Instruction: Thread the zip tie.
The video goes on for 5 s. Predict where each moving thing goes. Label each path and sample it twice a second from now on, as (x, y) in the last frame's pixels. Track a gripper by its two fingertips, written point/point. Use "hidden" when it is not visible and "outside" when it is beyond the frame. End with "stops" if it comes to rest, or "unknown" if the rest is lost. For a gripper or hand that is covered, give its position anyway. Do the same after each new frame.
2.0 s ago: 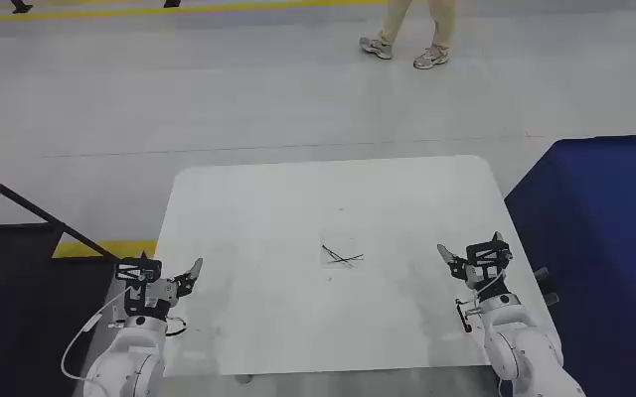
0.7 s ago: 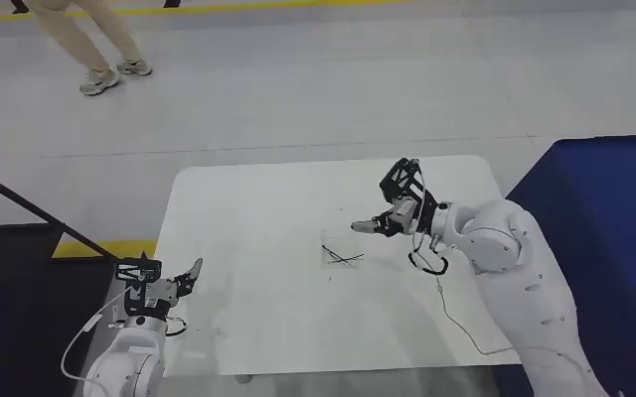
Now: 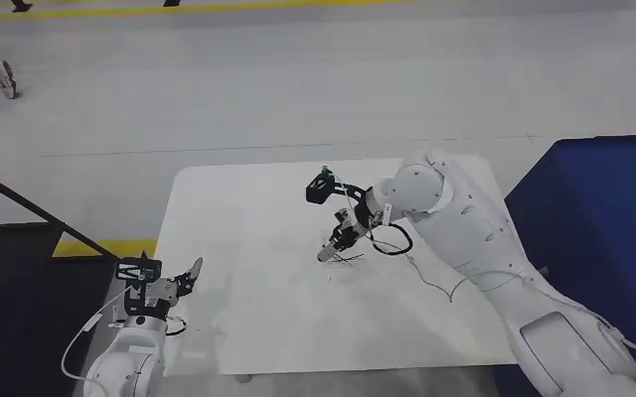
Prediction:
black zip tie: (337, 256) (337, 256) (337, 256) (337, 256) (337, 256) (337, 256) (337, 258) (339, 255) (331, 254) (316, 267) (305, 287)
robot's left gripper: (141, 254)/(205, 261) (141, 254)/(205, 261) (141, 254)/(205, 261) (141, 254)/(205, 261) (141, 254)/(205, 261) (141, 254)/(205, 261) (141, 254)/(205, 261) (141, 254)/(205, 261) (141, 254)/(205, 261) (142, 255)/(205, 261) (199, 314)/(238, 345)
robot's right gripper: (320, 261)/(343, 223) (325, 254)/(359, 223) (326, 267)/(346, 235) (336, 263)/(343, 253) (335, 262)/(341, 253) (334, 263)/(338, 256) (336, 262)/(336, 261) (340, 255)/(340, 255) (327, 251)/(327, 251) (316, 269)/(316, 268) (310, 284)/(310, 284)

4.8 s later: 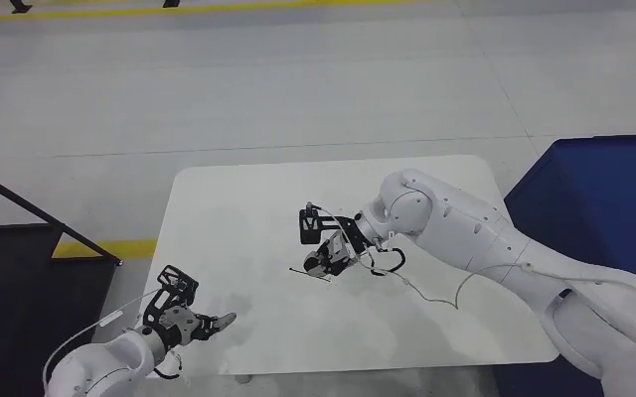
black zip tie: (310, 275) (297, 305) (284, 335) (285, 346) (286, 349) (284, 352) (281, 356) (279, 358) (271, 335) (260, 310) (255, 306)
robot's left gripper: (193, 288)/(238, 318) (219, 328)/(251, 360) (255, 352)/(266, 381) (246, 312)/(257, 336) (256, 329)/(267, 358) (265, 337)/(272, 364) (274, 346)/(277, 356) (275, 348)/(275, 349) (262, 321)/(262, 321) (244, 292)/(244, 292) (243, 299)/(242, 299)
robot's right gripper: (309, 277)/(309, 277) (296, 309)/(296, 308) (283, 339)/(283, 338) (289, 348)/(289, 347) (285, 351)/(285, 351) (282, 355)/(282, 355) (279, 359)/(279, 359) (280, 356)/(280, 356) (284, 370)/(273, 328) (295, 333)/(266, 297) (271, 324)/(259, 307)

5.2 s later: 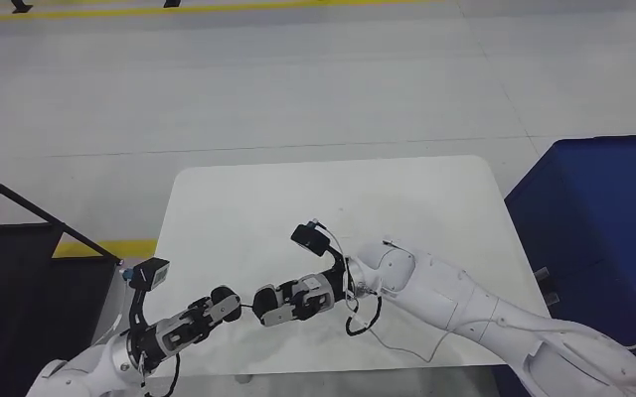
black zip tie: (253, 307) (254, 308) (254, 305) (264, 287) (327, 237) (360, 236) (405, 240) stops
robot's left gripper: (241, 297)/(240, 297) (245, 299)/(245, 300) (244, 297)/(242, 305) (214, 277)/(197, 299) (208, 268)/(228, 309) (233, 274)/(259, 328) (263, 283)/(291, 352) (349, 233)/(375, 309) (359, 199)/(390, 265) (353, 215)/(386, 268) (338, 221)/(374, 268)
robot's right gripper: (264, 325)/(254, 311) (258, 316)/(257, 314) (257, 308)/(257, 307) (271, 288)/(271, 288) (331, 248)/(331, 248) (360, 240)/(361, 240) (407, 245)/(407, 245) stops

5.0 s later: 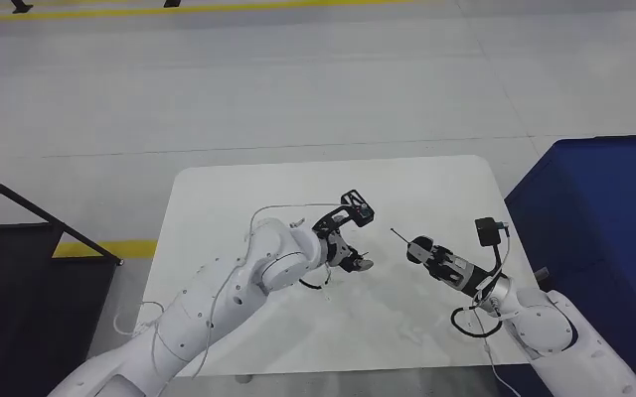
clear plastic box: (344, 251) (344, 251) (344, 251) (345, 253) (346, 255) (346, 256) (346, 257) (347, 258) (347, 258) (347, 258) (343, 266)
robot's left gripper: (338, 221)/(374, 268) (343, 236)/(359, 257) (343, 243)/(356, 260) (346, 249)/(357, 265) (347, 251)/(357, 266) (343, 244)/(354, 261) (342, 256)/(350, 272) (344, 260)/(350, 274) (351, 267)/(351, 267) (350, 255)/(350, 256) (341, 267)/(344, 273)

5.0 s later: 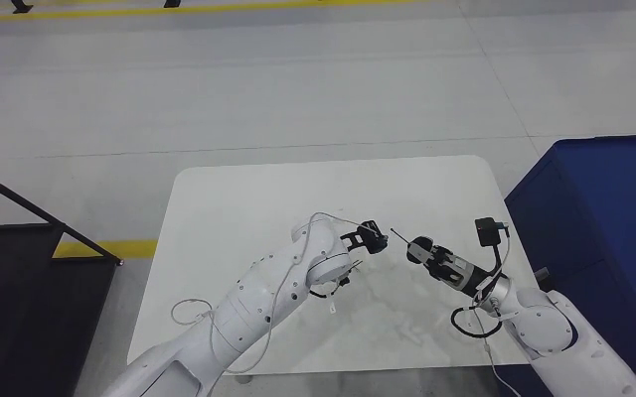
black zip tie: (347, 271) (349, 279) stops
robot's left gripper: (341, 267)/(344, 273) (338, 256)/(350, 280) (341, 265)/(350, 284) (342, 260)/(350, 276) (340, 268)/(347, 285) (344, 268)/(350, 282) (346, 272)/(347, 273) (343, 273)/(343, 274) (367, 264)/(367, 264) (371, 258)/(371, 259) (349, 250)/(359, 262)

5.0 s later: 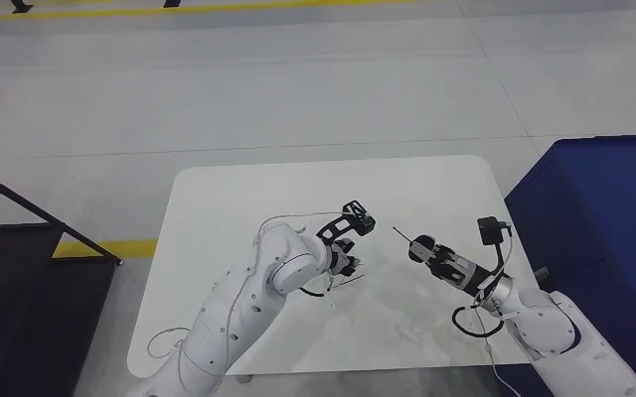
robot's left gripper: (349, 250)/(359, 262) (339, 249)/(354, 268) (337, 259)/(352, 275) (335, 259)/(348, 271) (339, 260)/(352, 279) (344, 267)/(355, 284) (343, 262)/(354, 279) (344, 265)/(355, 282) (345, 271)/(355, 288) (345, 264)/(355, 279) (345, 269)/(355, 286)

